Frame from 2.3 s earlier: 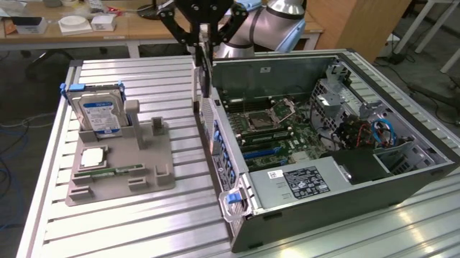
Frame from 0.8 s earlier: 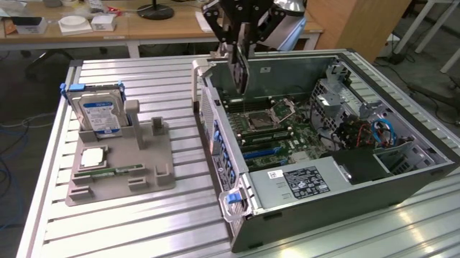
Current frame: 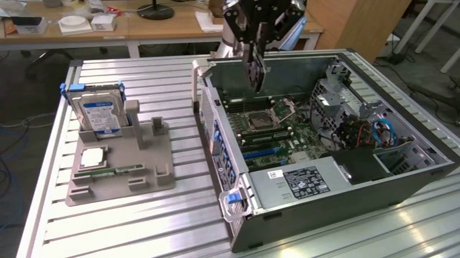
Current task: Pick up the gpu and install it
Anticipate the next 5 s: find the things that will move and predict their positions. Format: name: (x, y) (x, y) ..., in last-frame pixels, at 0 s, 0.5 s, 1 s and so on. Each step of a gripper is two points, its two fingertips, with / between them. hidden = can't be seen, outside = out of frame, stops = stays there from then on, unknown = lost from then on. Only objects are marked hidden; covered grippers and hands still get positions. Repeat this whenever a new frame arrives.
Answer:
green and black graphics card: (255, 67) (264, 66) (272, 65) (279, 65) (288, 64) (295, 63) (301, 63) stops
gripper: (257, 61)/(249, 61) (266, 60)/(258, 60) (275, 59)/(267, 60) (282, 59)/(275, 59) (291, 59)/(284, 59) (300, 58)/(293, 59) (308, 58)/(301, 58) stops

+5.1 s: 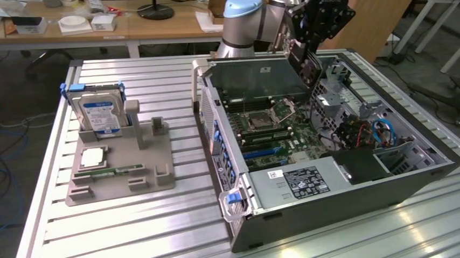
green and black graphics card: (302, 62) (301, 62) (299, 61) (297, 61) (295, 61) (293, 61) (290, 61) (289, 62) (287, 64) (286, 66) (285, 67)
gripper: (307, 57)/(301, 58) (307, 57)/(300, 58) (306, 58)/(300, 59) (305, 58)/(300, 60) (304, 58)/(299, 60) (303, 59)/(299, 61) (302, 59)/(298, 62) (301, 61)/(298, 64) (300, 63)/(297, 66) (298, 66)/(296, 70) (297, 67)/(296, 71)

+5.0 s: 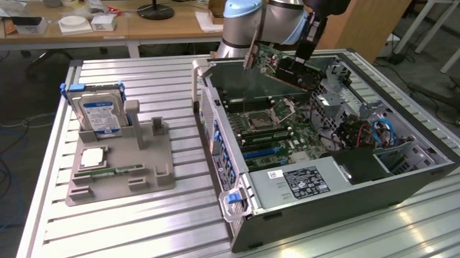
green and black graphics card: (285, 67) (285, 68) (285, 69) (285, 69) (285, 71) (284, 72) (284, 74) (284, 77) (284, 80) (284, 82) (285, 85)
gripper: (297, 67)/(296, 71) (297, 67)/(296, 71) (296, 67)/(296, 71) (296, 66)/(297, 71) (298, 67)/(298, 71) (297, 70)/(298, 74) (296, 72)/(298, 77) (295, 74)/(297, 79) (293, 76)/(296, 81) (294, 77)/(297, 82) (295, 79)/(298, 84)

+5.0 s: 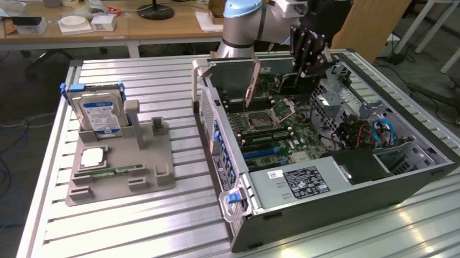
green and black graphics card: (285, 85) (285, 91) (285, 96) (282, 99) (280, 100) (281, 104) (283, 108) (282, 112) (281, 116) (280, 120) (278, 123)
gripper: (295, 79)/(298, 84) (296, 84)/(299, 89) (297, 89)/(300, 94) (295, 92)/(298, 97) (292, 94)/(296, 99) (294, 97)/(297, 102) (297, 101)/(300, 106) (298, 106)/(301, 111) (295, 109)/(298, 115) (293, 113)/(296, 118) (291, 116)/(295, 121)

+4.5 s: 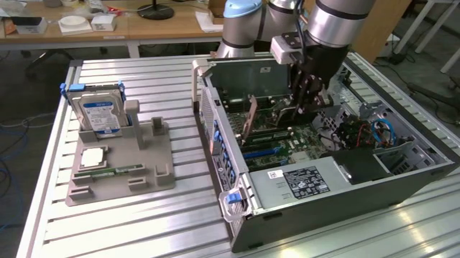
green and black graphics card: (280, 120) (278, 123) (276, 126) (272, 129) (268, 133) (265, 136) (263, 139) (261, 141) (259, 142) stops
gripper: (293, 113)/(296, 118) (291, 116)/(295, 121) (290, 119)/(293, 124) (287, 122)/(290, 127) (282, 125)/(285, 131) (280, 128)/(283, 134) (278, 131)/(281, 137) (275, 134)/(278, 140) (272, 136)/(274, 141) stops

